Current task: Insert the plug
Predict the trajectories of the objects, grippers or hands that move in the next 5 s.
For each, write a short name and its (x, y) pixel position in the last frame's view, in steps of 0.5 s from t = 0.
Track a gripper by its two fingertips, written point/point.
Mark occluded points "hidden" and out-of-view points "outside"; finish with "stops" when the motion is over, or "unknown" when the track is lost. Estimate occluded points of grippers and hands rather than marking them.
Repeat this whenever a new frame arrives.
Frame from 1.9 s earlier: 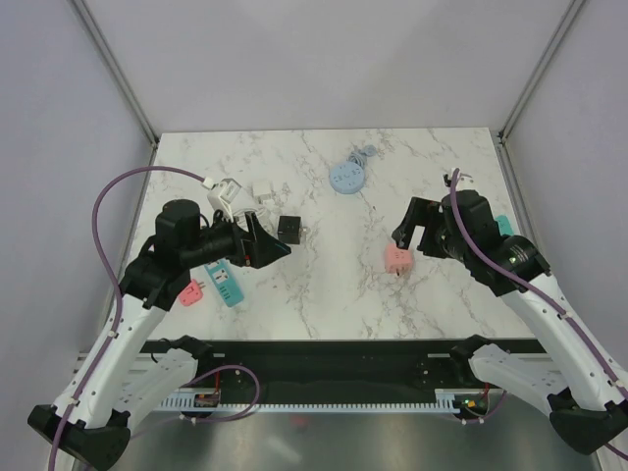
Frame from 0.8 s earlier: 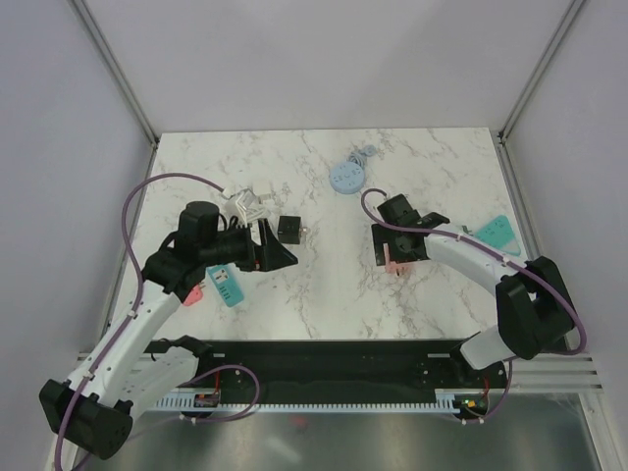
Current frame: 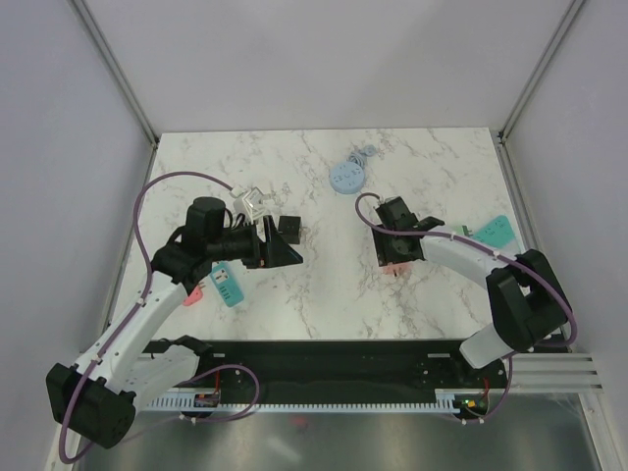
pink cube plug adapter: (397, 259) (377, 238) (362, 224) (357, 221) (356, 218) (353, 218) (351, 224) (345, 239) (341, 250) stops
robot's left gripper: (285, 260)/(302, 258) (286, 258)/(304, 258) (305, 245)/(324, 254) (329, 228)/(352, 245) (342, 216)/(370, 235) (344, 218)/(370, 236) (344, 224)/(368, 244) (337, 229)/(357, 252) (339, 248)/(352, 273) stops
robot's right gripper: (384, 261)/(405, 256) (367, 234)/(388, 233) (360, 223)/(373, 227) (357, 219)/(364, 225) (355, 215)/(358, 225) (349, 217)/(352, 227) (350, 225)/(353, 234) (354, 232)/(358, 239) (345, 246)/(350, 245) (343, 243)/(346, 242) (341, 242)/(346, 242)

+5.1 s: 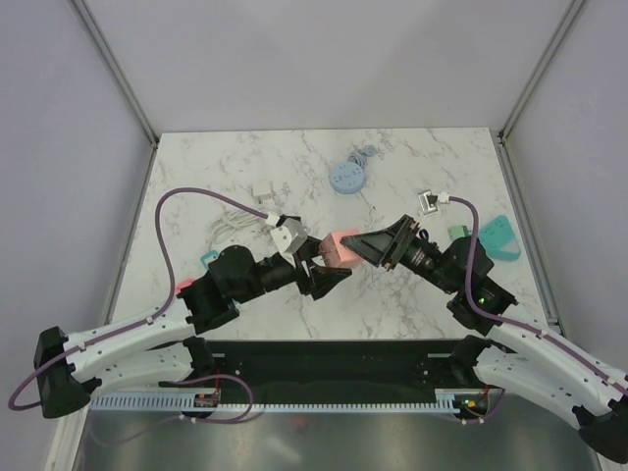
pink cube plug adapter: (341, 248) (342, 249) (345, 249) (345, 248) (345, 249) (351, 240) (356, 219) (361, 197) (362, 193) (362, 194) (357, 197)
robot's left gripper: (338, 246)/(352, 270) (338, 249)/(353, 272) (340, 247)/(356, 269) (342, 247)/(359, 271) (343, 246)/(360, 270) (340, 242)/(356, 266) (344, 238)/(344, 238) (304, 229)/(328, 241) (273, 232)/(298, 230) (281, 237)/(304, 237) (282, 238)/(305, 236)
robot's right gripper: (340, 241)/(346, 241) (339, 240)/(347, 240) (340, 236)/(348, 237) (341, 237)/(347, 238) (345, 237)/(351, 239) (343, 249)/(349, 250) (342, 266)/(341, 266) (350, 241)/(375, 242) (361, 211)/(390, 205) (360, 205)/(380, 188) (356, 201)/(364, 189)

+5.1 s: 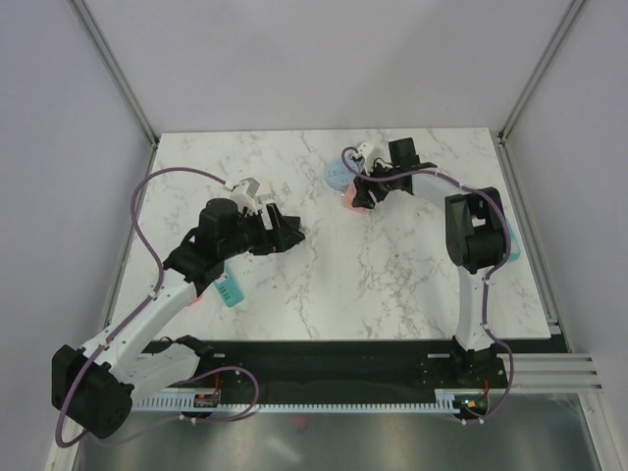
pink cube plug adapter: (356, 197) (344, 224) (333, 242) (332, 246) (332, 246) (334, 239) (334, 229) (333, 229) (337, 230) (346, 216) (397, 204)
robot's left gripper: (280, 237)/(303, 234) (288, 240)/(306, 235) (301, 241)/(312, 238) (316, 251)/(327, 247) (322, 250)/(329, 243) (328, 242)/(331, 232) (330, 234)/(328, 222) (330, 235)/(327, 221) (327, 241)/(327, 224) (294, 226)/(303, 209) (263, 247)/(285, 242)
robot's right gripper: (355, 203)/(363, 191) (334, 249)/(340, 226) (333, 258)/(341, 233) (328, 263)/(335, 238) (326, 262)/(334, 237) (326, 262)/(338, 230) (325, 249)/(331, 221) (325, 247)/(330, 221) (329, 251)/(335, 225) (337, 243)/(347, 222) (382, 203)/(407, 201)

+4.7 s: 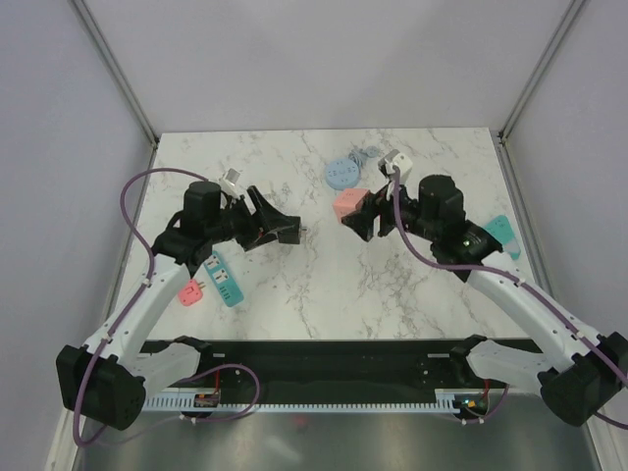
pink cube plug adapter: (350, 205) (429, 203) (462, 204) (420, 195) (395, 202) (382, 203) (377, 205) (380, 205) (390, 207) (397, 205) (381, 179)
round blue power socket: (341, 174) (341, 174) (341, 174) (341, 174) (341, 174) (341, 174) (341, 174) (343, 175) (357, 177) (369, 179) (366, 180)
robot's left gripper: (276, 235)/(292, 221) (264, 250)/(287, 249) (270, 251)/(292, 254) (272, 238)/(295, 240) (293, 169)/(317, 166) (307, 152)/(327, 148) (313, 153)/(332, 148) (334, 160)/(351, 156) (344, 181)/(358, 177) (358, 211)/(371, 210) (292, 194)/(309, 188)
robot's right gripper: (344, 219)/(361, 204) (419, 206)/(444, 210) (450, 203)/(475, 211) (408, 195)/(432, 200) (386, 210)/(409, 213) (372, 208)/(395, 210) (369, 210)/(390, 211) (371, 210)/(393, 210) (383, 213)/(406, 214) (391, 210)/(416, 211) (365, 178)/(389, 179)

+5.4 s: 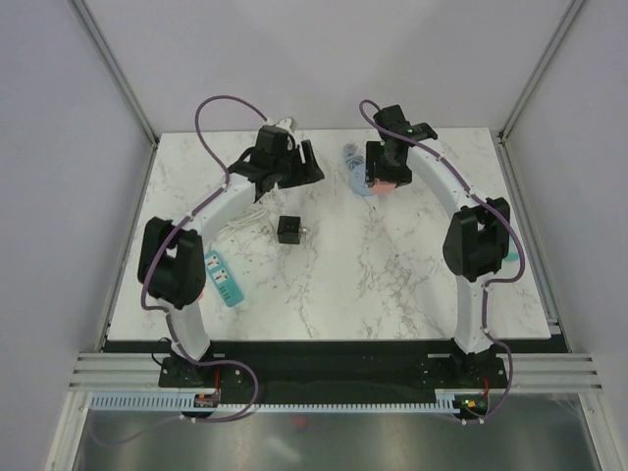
pink cube plug adapter: (384, 183) (393, 184) (384, 177) (389, 174) (396, 176) (397, 175) (398, 174) (400, 172) (402, 169) (408, 169) (410, 182)
round blue power socket: (366, 180) (366, 180) (367, 180) (378, 182) (392, 185) (394, 185) (394, 185) (394, 185) (394, 185) (401, 181) (395, 193)
robot's left gripper: (302, 181)/(323, 176) (336, 160)/(351, 159) (350, 154)/(366, 155) (354, 162)/(366, 160) (366, 185)/(377, 184) (359, 174)/(371, 176) (370, 155)/(383, 160) (370, 166)/(382, 168) (369, 167)/(379, 166) (377, 178)/(383, 178) (380, 185)/(380, 185)
robot's right gripper: (372, 184)/(395, 185) (382, 186)/(406, 188) (375, 181)/(398, 183) (382, 178)/(405, 179) (390, 179)/(414, 181) (391, 179)/(414, 181) (390, 178)/(414, 180) (392, 176)/(415, 177) (395, 173)/(418, 174) (401, 173)/(425, 176) (411, 176)/(436, 180)

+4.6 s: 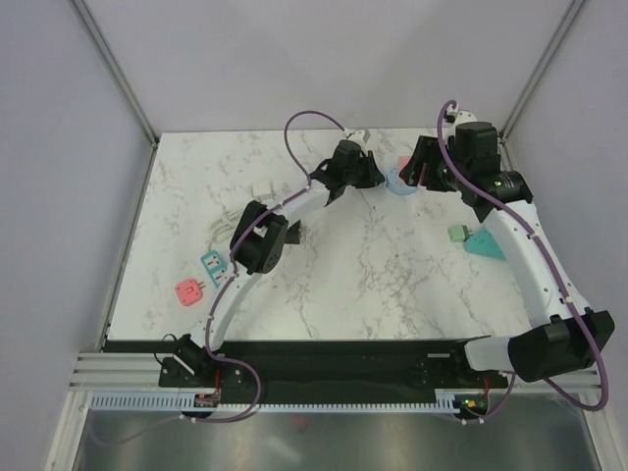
pink cube plug adapter: (410, 169) (410, 185) (410, 201) (404, 214) (395, 220) (391, 221) stops
round blue power socket: (402, 180) (393, 197) (383, 214) (378, 223) (378, 224) (378, 224) (378, 224) (378, 225) (377, 225) (375, 219) (379, 223)
robot's left gripper: (380, 180)/(384, 180) (379, 188)/(379, 188) (358, 209)/(361, 209) (322, 191)/(346, 190) (280, 236)/(305, 231) (276, 231)/(301, 231) (275, 230)/(300, 230) (273, 230)/(299, 230) (271, 229)/(297, 228) (253, 219)/(283, 214) (254, 222)/(280, 215)
robot's right gripper: (402, 173)/(426, 176) (412, 177)/(436, 180) (412, 203)/(437, 197) (393, 227)/(414, 218) (383, 226)/(403, 216) (380, 228)/(399, 218) (384, 227)/(403, 218) (382, 231)/(401, 222) (381, 234)/(400, 225) (377, 225)/(397, 217) (378, 220)/(397, 211)

